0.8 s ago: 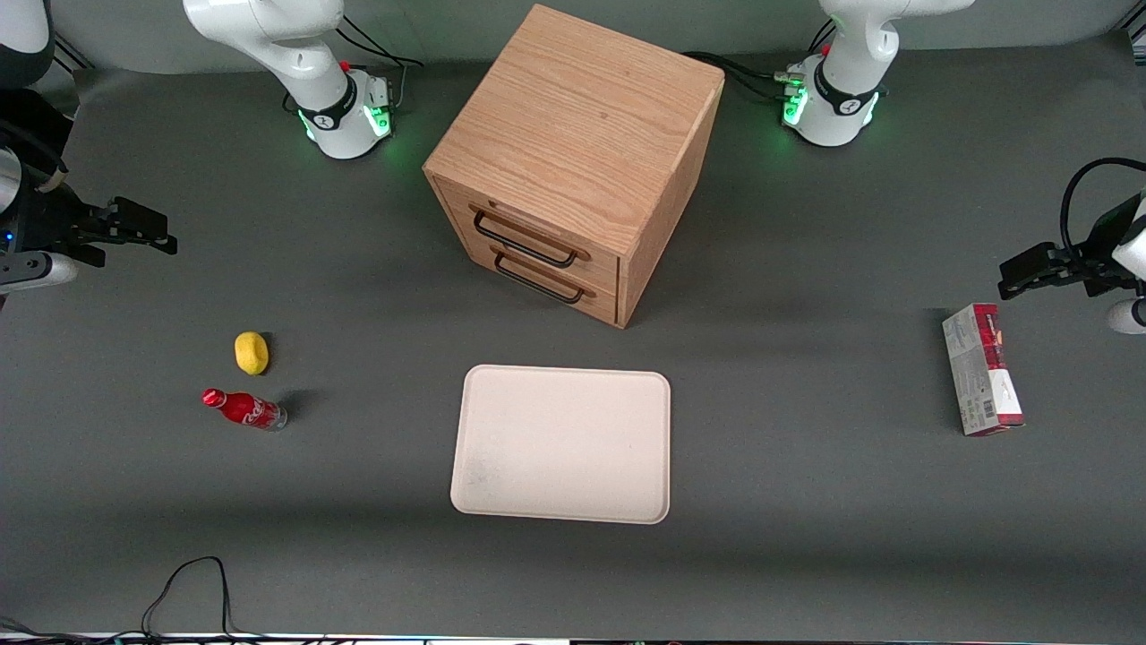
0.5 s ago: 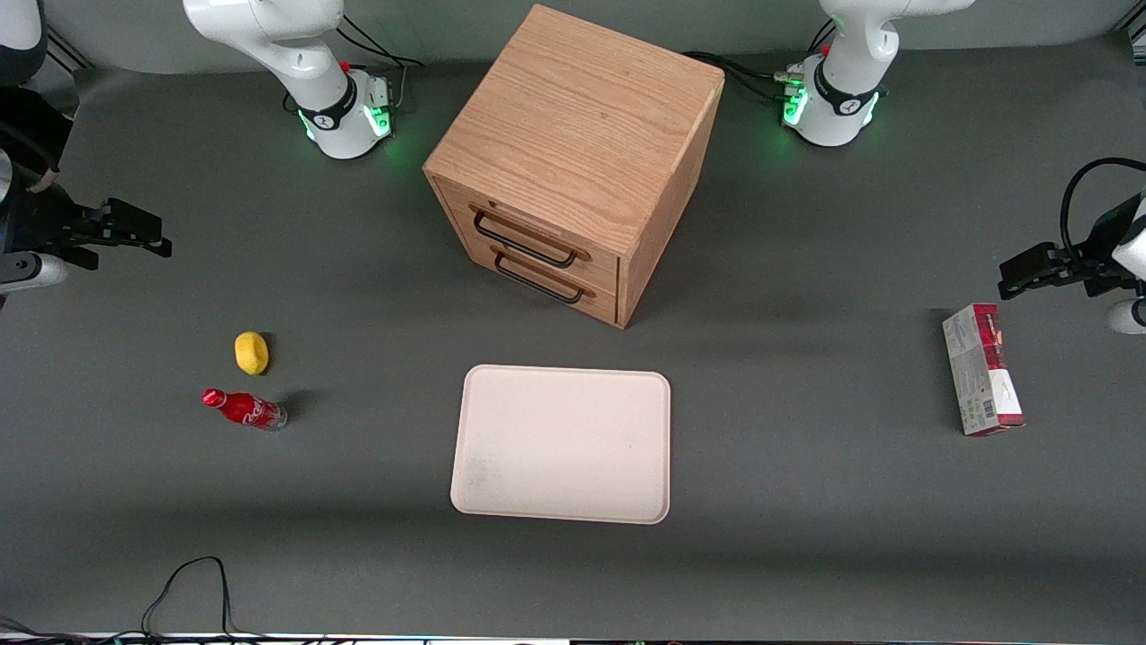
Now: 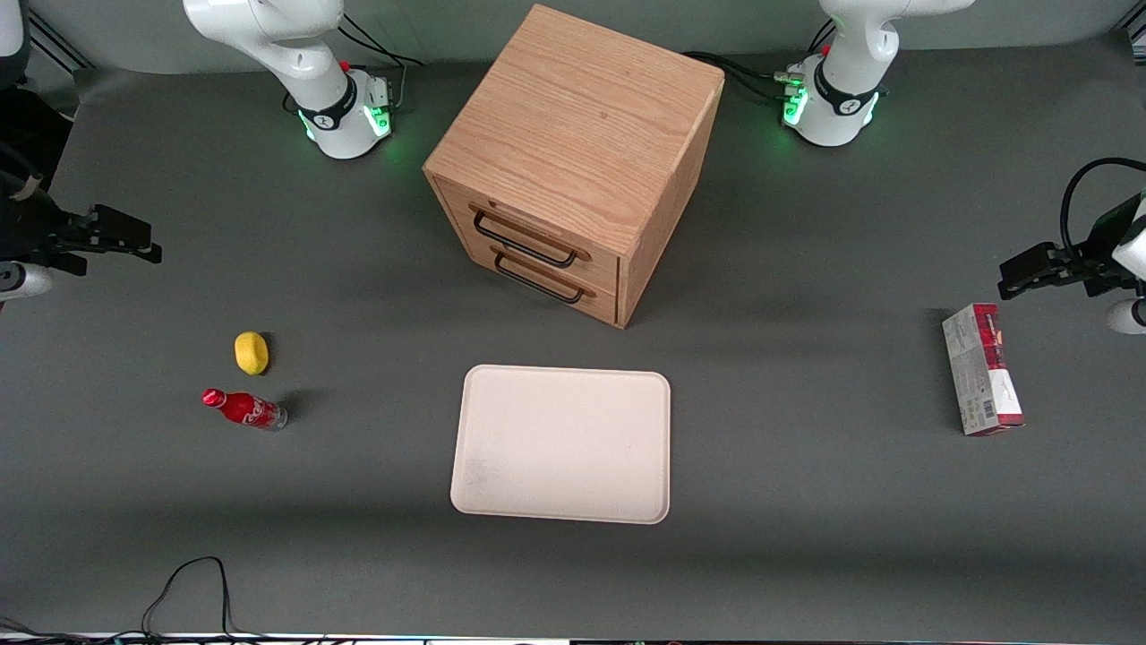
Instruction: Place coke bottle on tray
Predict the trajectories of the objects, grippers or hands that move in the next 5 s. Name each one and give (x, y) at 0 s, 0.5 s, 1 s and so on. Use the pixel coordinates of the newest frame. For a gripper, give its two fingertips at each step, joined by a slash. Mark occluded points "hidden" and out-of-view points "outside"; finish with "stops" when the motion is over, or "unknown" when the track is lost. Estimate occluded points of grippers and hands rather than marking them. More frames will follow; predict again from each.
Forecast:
red coke bottle: (249, 410) (249, 410) (249, 410) (249, 410) (249, 410) (249, 410) (249, 410) (249, 410) (249, 410) (249, 410) (217, 377)
gripper: (89, 269)/(157, 258) (26, 312)/(97, 301) (25, 325)/(96, 313) (46, 354)/(114, 341) (141, 402)/(197, 391) (182, 401)/(235, 392) (185, 400)/(238, 390) (186, 402)/(238, 393) (204, 401)/(231, 396) (210, 401)/(228, 397) (181, 373)/(200, 370)

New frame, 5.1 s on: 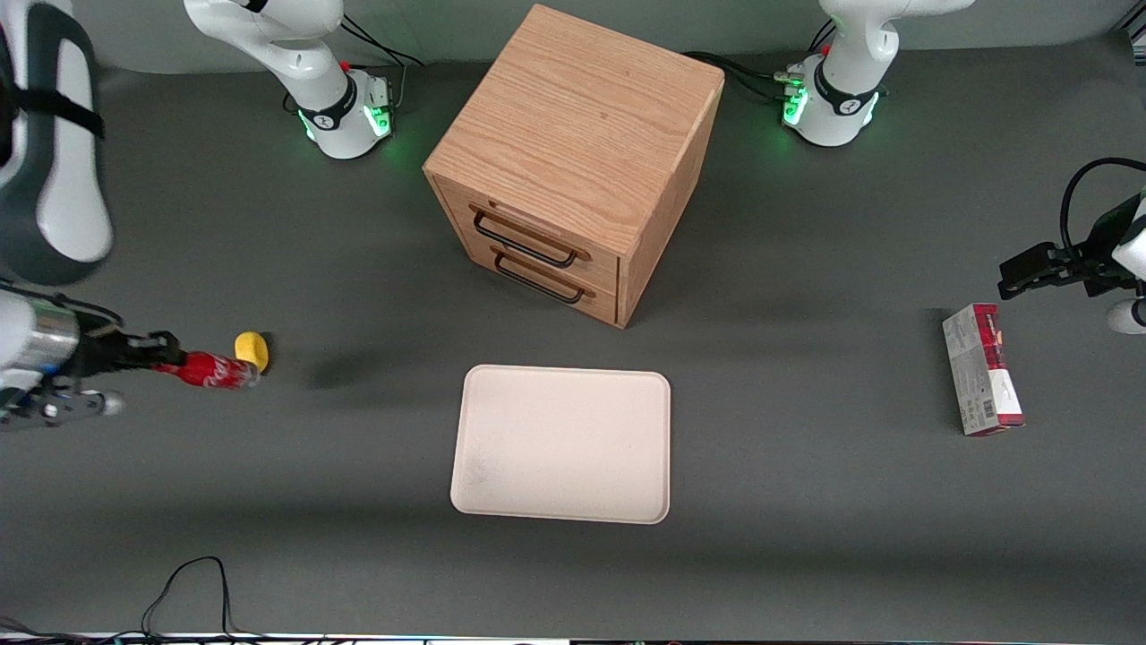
red coke bottle: (211, 371) (261, 391) (311, 411) (361, 431) (453, 460) (466, 471) stops
gripper: (167, 365)/(186, 362) (85, 307)/(108, 303) (143, 338)/(165, 337) (318, 417)/(336, 423) (425, 441)/(442, 450) (443, 451)/(459, 460) (449, 452)/(465, 461) (434, 448)/(471, 470) (427, 445)/(474, 473) (356, 424)/(411, 445) (199, 341)/(261, 344)

